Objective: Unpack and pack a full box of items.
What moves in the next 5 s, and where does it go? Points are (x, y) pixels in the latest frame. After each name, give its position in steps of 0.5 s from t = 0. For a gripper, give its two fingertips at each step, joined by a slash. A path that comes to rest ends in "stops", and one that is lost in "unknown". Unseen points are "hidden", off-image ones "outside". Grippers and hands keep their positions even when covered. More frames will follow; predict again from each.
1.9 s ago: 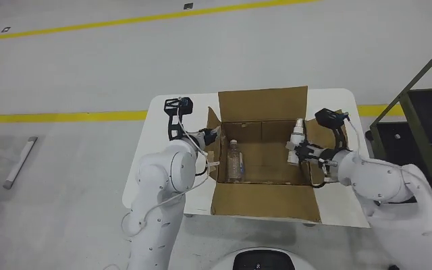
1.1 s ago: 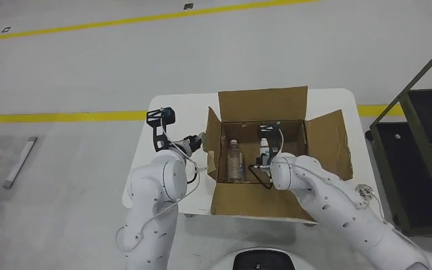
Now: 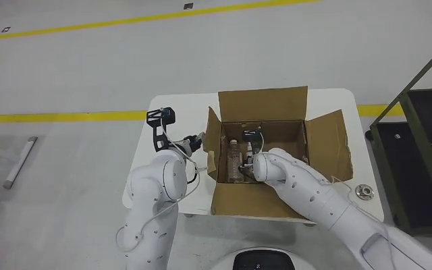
white spray bottle: (250, 159) (250, 160) (255, 160) (266, 159) (259, 160) stops
robot's right gripper: (245, 161)/(256, 160) (229, 152)/(263, 151) (281, 124)/(302, 126) (418, 142)/(419, 143) (384, 201)/(385, 201) (377, 202)/(377, 202) (373, 182)/(391, 180) (362, 190)/(382, 186) (362, 195)/(382, 191) (360, 196)/(379, 192) (359, 194)/(377, 190)

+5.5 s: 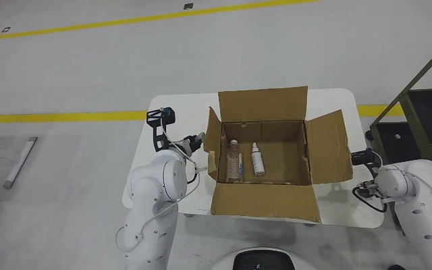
round metal flange: (365, 190) (337, 176) (308, 162) (279, 147) (272, 158) (270, 162) stops
robot's left gripper: (165, 143)/(207, 135) (165, 143)/(207, 135) (165, 143)/(207, 135) (165, 143)/(207, 135) (165, 143)/(207, 135) (165, 143)/(207, 135) (165, 143)/(207, 135) (165, 143)/(207, 135) (165, 143)/(207, 135) (166, 144)/(205, 138) (200, 145)/(200, 145)
robot's right gripper: (365, 191)/(370, 190) (376, 148)/(381, 150) (343, 124)/(347, 125) (277, 149)/(282, 148) (269, 159)/(275, 159) (257, 143)/(291, 144) (350, 98)/(370, 103) (357, 144)/(357, 144) (311, 144)/(311, 144) (291, 162)/(291, 162) (296, 150)/(296, 150)

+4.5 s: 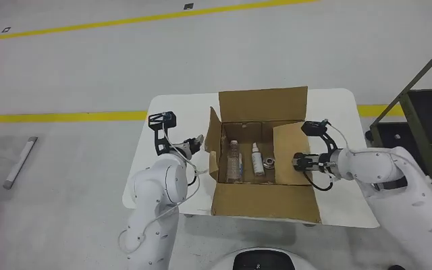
robot's left gripper: (166, 144)/(205, 138) (200, 145)/(200, 145) (238, 151)/(239, 151) (241, 157)/(241, 157) (237, 153)/(238, 154) (195, 146)/(232, 153) (179, 149)/(219, 153) (167, 148)/(208, 161) (166, 183)/(203, 204) (187, 179)/(218, 208) (191, 157)/(225, 181)
robot's right gripper: (291, 162)/(291, 162) (296, 150)/(296, 150) (344, 103)/(344, 104) (325, 92)/(325, 92) (295, 90)/(296, 90) (292, 102)/(292, 103) (282, 138)/(282, 138) (280, 138)/(281, 138) (278, 138)/(278, 138) (275, 140)/(275, 140) (280, 126)/(280, 126)

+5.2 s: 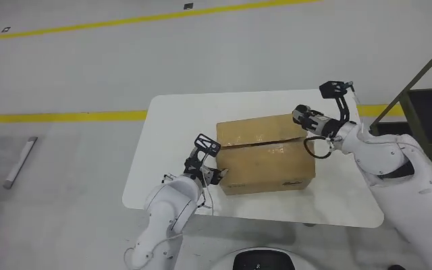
robot's left gripper: (193, 151)/(229, 173) (192, 146)/(228, 165) (177, 149)/(216, 161) (172, 155)/(209, 168) (184, 159)/(219, 175) (192, 156)/(227, 170) (189, 149)/(225, 158) (188, 138)/(226, 146) (205, 126)/(244, 138) (244, 123)/(281, 147) (275, 118)/(313, 150)
robot's right gripper: (291, 112)/(291, 112) (275, 135)/(275, 135) (266, 137)/(267, 137) (268, 140)/(269, 140) (269, 140)/(269, 140) (267, 141)/(268, 141) (268, 139)/(268, 139) (268, 138)/(268, 138) (283, 124)/(283, 124) (345, 120)/(346, 120) (370, 134)/(370, 134)

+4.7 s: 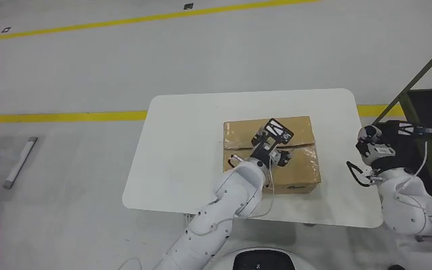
robot's left gripper: (261, 125)/(298, 153) (249, 112)/(290, 137) (174, 132)/(217, 140) (159, 143)/(202, 147) stops
robot's right gripper: (360, 128)/(360, 128) (359, 131)/(359, 131) (290, 132)/(315, 123) (256, 139)/(279, 113) (255, 138)/(279, 112) (253, 138)/(267, 105) (239, 144)/(246, 117) (238, 146)/(243, 123) (237, 145)/(240, 130) (238, 130)/(238, 130) (232, 111)/(232, 110)

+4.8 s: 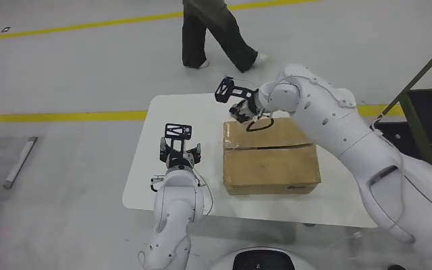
robot's left gripper: (159, 143)/(202, 147) (170, 143)/(212, 149) (196, 140)/(224, 147) (215, 142)/(216, 142) (216, 143)/(216, 143) (217, 142)/(217, 142) (220, 142)/(221, 142) (235, 146)/(235, 146) (241, 144)/(241, 144) (244, 143)/(245, 143) (246, 142)/(246, 143)
robot's right gripper: (232, 118)/(233, 117) (246, 121)/(246, 121) (268, 132)/(268, 132) (270, 123)/(270, 123) (265, 114)/(265, 114) (276, 132)/(276, 132) (282, 138)/(283, 138) (288, 137)/(288, 137) (288, 144)/(289, 144) (288, 139)/(288, 138) (289, 139)/(289, 139)

